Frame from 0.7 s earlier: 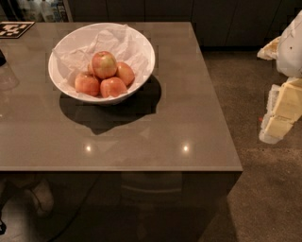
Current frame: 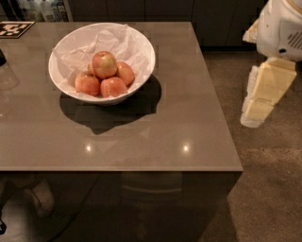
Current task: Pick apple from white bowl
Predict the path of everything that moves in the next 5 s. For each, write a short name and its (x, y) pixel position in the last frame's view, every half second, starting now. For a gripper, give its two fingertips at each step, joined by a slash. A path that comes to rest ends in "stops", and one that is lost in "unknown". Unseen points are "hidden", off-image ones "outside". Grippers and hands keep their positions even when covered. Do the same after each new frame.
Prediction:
robot gripper: (250, 124)/(244, 39) (213, 79)/(209, 10) (185, 60)/(184, 0) (163, 53)/(163, 0) (141, 46)/(143, 0) (135, 42)/(137, 0) (125, 47)/(128, 0) (117, 54)/(121, 4) (113, 58)/(118, 11) (110, 64)/(117, 18) (109, 76)/(118, 31)

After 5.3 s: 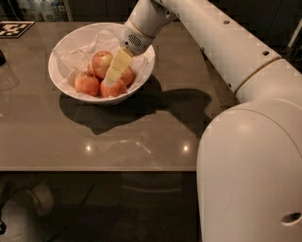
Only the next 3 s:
robot gripper: (109, 84)/(120, 39) (105, 83)/(116, 37) (99, 82)/(110, 36) (99, 81)/(110, 42) (100, 79)/(109, 47) (100, 78)/(109, 52) (100, 77)/(109, 53)

